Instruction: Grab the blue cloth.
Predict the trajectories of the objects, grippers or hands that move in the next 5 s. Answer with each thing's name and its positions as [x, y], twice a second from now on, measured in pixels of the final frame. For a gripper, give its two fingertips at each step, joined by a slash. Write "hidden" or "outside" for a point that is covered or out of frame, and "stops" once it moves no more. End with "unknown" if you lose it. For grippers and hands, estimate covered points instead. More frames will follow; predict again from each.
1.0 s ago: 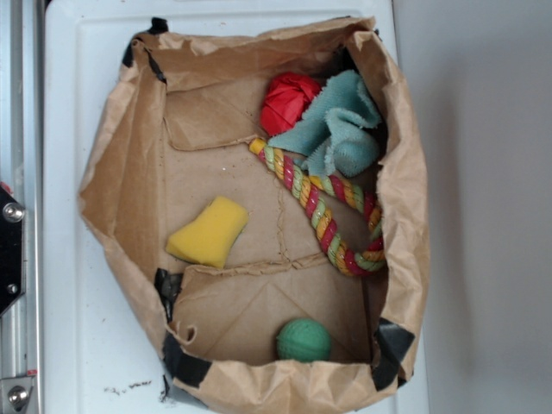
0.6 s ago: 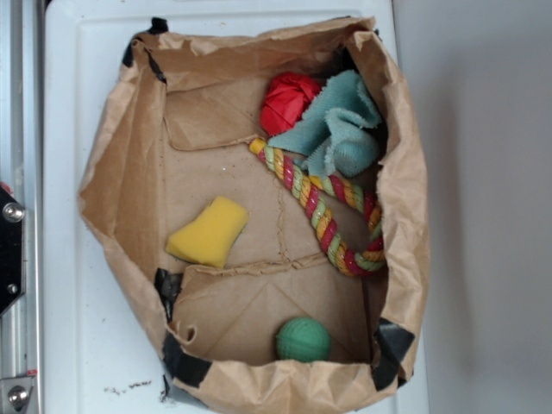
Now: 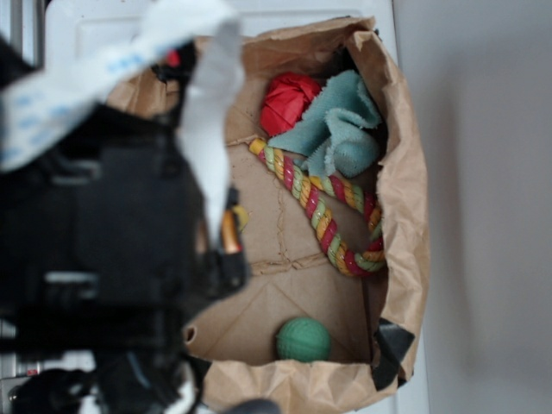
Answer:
blue cloth: [331, 126] [331, 126] hidden hidden [331, 126] [331, 126] [331, 126] [332, 133] [335, 138] [336, 140] [302, 168]
red crumpled paper ball: [290, 103] hidden [290, 103] [290, 103] [290, 103] [290, 103] [290, 103] [288, 113] [285, 123] [280, 129] hidden
robot's right gripper: [192, 231]/[212, 366] [298, 154]/[315, 252] [324, 118]/[343, 202] [323, 118]/[343, 202] [332, 102]/[354, 183] [347, 78]/[369, 159] [361, 77]/[385, 154] [360, 97]/[379, 170] [357, 115]/[367, 153] [353, 120]/[360, 142] [324, 152]/[328, 178]

